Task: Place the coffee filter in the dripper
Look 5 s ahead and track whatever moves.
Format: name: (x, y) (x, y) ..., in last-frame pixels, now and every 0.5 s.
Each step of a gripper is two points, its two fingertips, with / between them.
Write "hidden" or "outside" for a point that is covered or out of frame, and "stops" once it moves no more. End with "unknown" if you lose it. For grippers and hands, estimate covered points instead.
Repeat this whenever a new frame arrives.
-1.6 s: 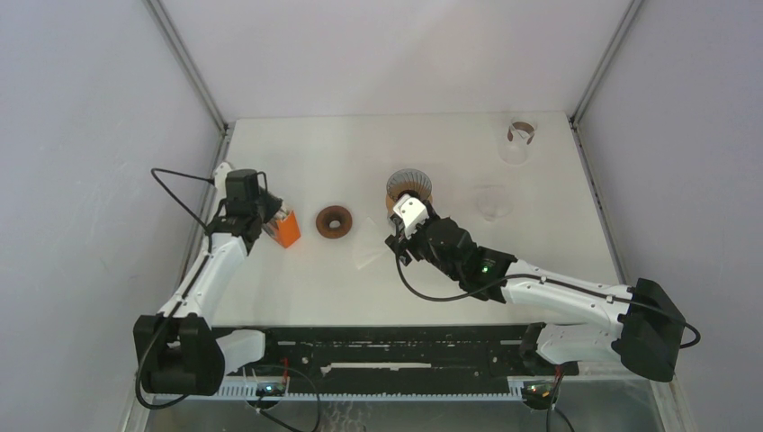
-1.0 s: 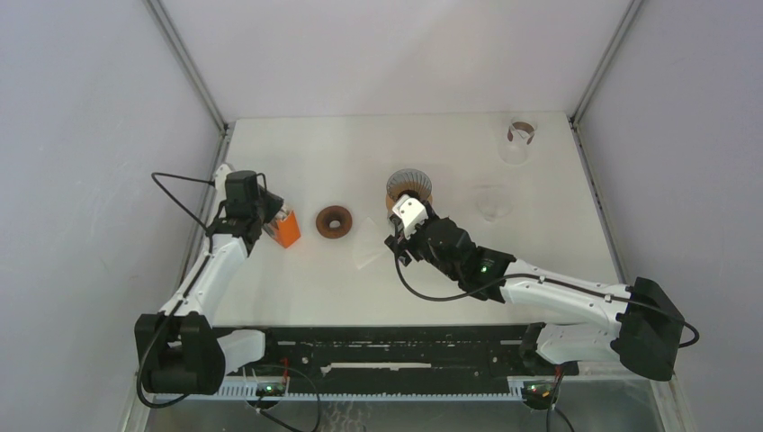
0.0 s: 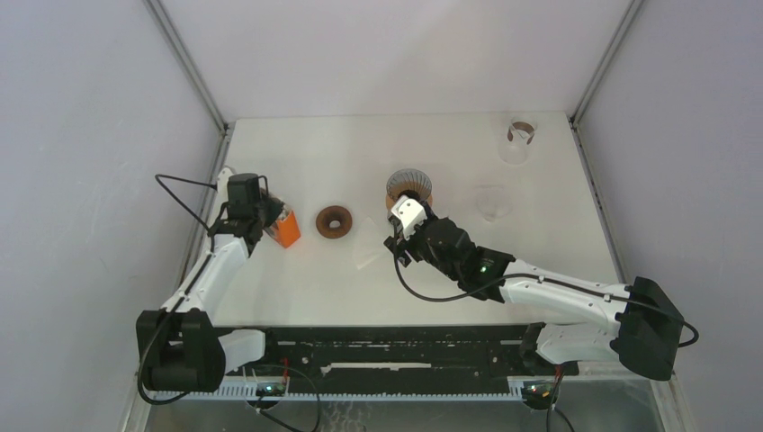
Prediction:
white paper coffee filter: (273, 209) (273, 209) (273, 209) (272, 207) (270, 205) (275, 196) (301, 187) (341, 194) (362, 209) (367, 216) (366, 218)
robot's left gripper: (277, 206)/(278, 204) (277, 207)/(277, 206) (274, 207)/(274, 207) (271, 207)/(271, 207) (260, 200)/(260, 200) (260, 196)/(260, 196) (292, 183)/(292, 183) (323, 197)/(323, 197) (338, 210)/(338, 210) (345, 215)/(345, 215) (345, 216)/(345, 216)
robot's right gripper: (390, 240)/(410, 218) (390, 240)/(409, 218) (390, 241)/(409, 219) (389, 242)/(407, 220) (388, 243)/(407, 220) (383, 241)/(401, 216) (386, 236)/(403, 209) (395, 230)/(407, 201) (386, 226)/(390, 193) (368, 222)/(369, 195) (373, 222)/(373, 206)

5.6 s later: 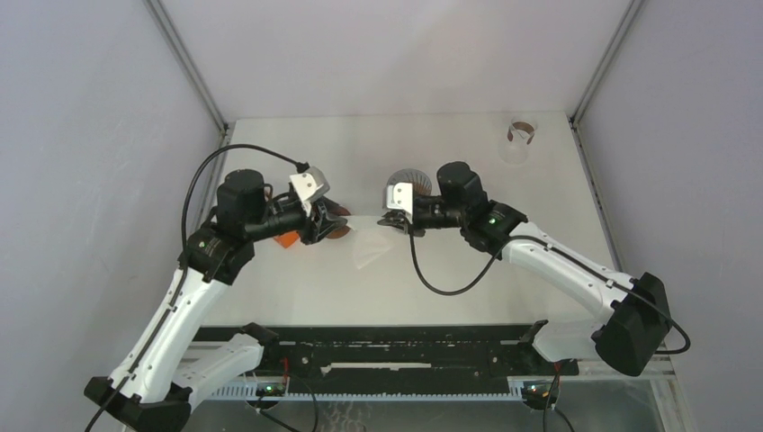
white paper coffee filter: (365, 218) (363, 213) (360, 208) (358, 205) (358, 204) stops
robot's left gripper: (340, 207)/(347, 219) (302, 190)/(331, 197) (324, 197)/(337, 181) (353, 194)/(358, 183) (354, 199)/(357, 193) (355, 196)/(356, 194) (355, 197)/(356, 194) (358, 196)/(359, 195) (356, 195)/(357, 194) (357, 202)/(357, 200) (357, 202)/(357, 199)
robot's right gripper: (377, 222)/(377, 222) (377, 209)/(377, 209) (375, 203)/(375, 203) (373, 203)/(373, 203) (375, 202)/(375, 202) stops

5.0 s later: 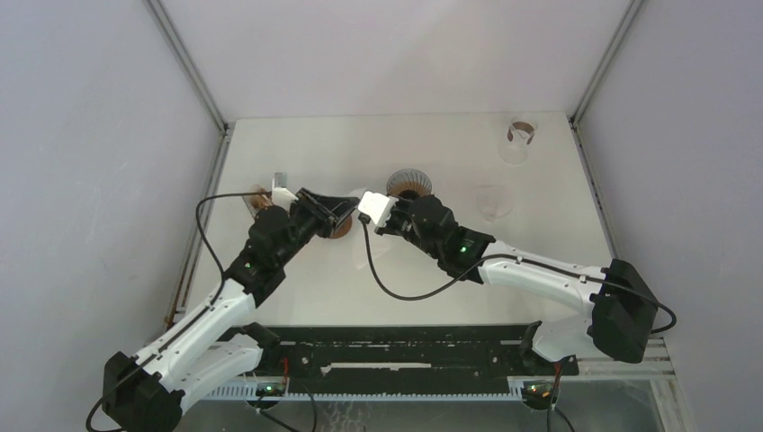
robot's right gripper: (380, 199)/(380, 199) (379, 201)/(379, 201) (378, 201)/(378, 201) (378, 202)/(378, 202) (376, 203)/(376, 203) (375, 206)/(375, 206) (374, 207)/(374, 207) (372, 221)/(377, 210) (374, 216)/(389, 191) (364, 206)/(382, 184) (364, 199)/(382, 182)

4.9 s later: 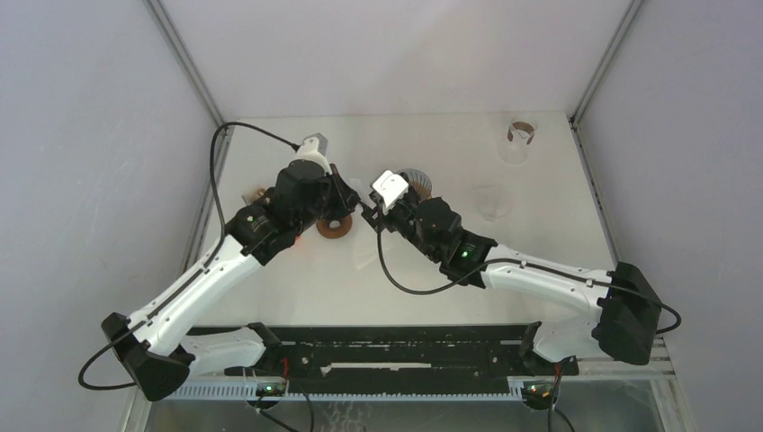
white paper coffee filter: (359, 195) (363, 195) (370, 192) (386, 184) (401, 193) (405, 195) (409, 196) (412, 196) (412, 196) (410, 192) (404, 188)
robot's left gripper: (359, 196)/(359, 196) (357, 195)/(357, 195) (358, 189)/(358, 189) (363, 176)/(384, 173) (377, 175)/(396, 169) (388, 184)/(401, 180) (401, 182)/(401, 182) (401, 183)/(401, 183) (407, 186)/(407, 186) (397, 186)/(397, 186) (396, 188)/(396, 188)
robot's right gripper: (362, 200)/(381, 181) (374, 192)/(376, 190) (387, 182)/(387, 182) (399, 173)/(399, 173) (404, 177)/(404, 177) (407, 181)/(407, 181) (416, 183)/(416, 183) (419, 185)/(419, 185) (423, 182)/(423, 182) (419, 185)/(419, 185) (416, 183)/(416, 183)

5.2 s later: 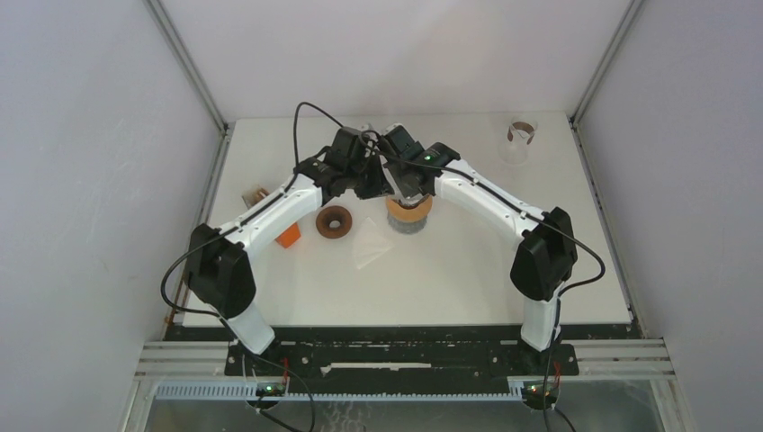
robot's right gripper: (414, 186)/(414, 186) (425, 187)/(425, 187) (421, 177)/(426, 175) (426, 184)/(435, 181) (423, 187)/(432, 184) (422, 187)/(432, 184) (420, 191)/(430, 187) (416, 189)/(430, 184) (418, 195)/(432, 190) stops

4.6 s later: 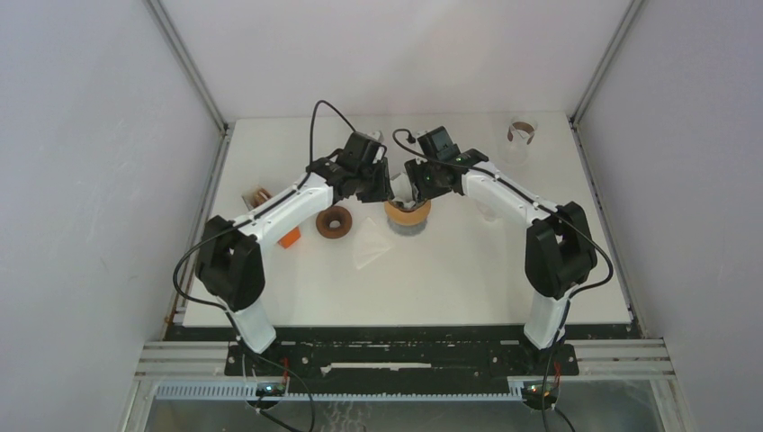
robot's right gripper: (417, 197)/(431, 192) (417, 194)/(431, 189) (415, 186)/(430, 180) (419, 179)/(434, 174) (418, 183)/(433, 178) (415, 192)/(430, 187) (419, 190)/(434, 184) (413, 193)/(427, 187) (411, 192)/(426, 187) (414, 187)/(428, 182) (419, 185)/(434, 180)

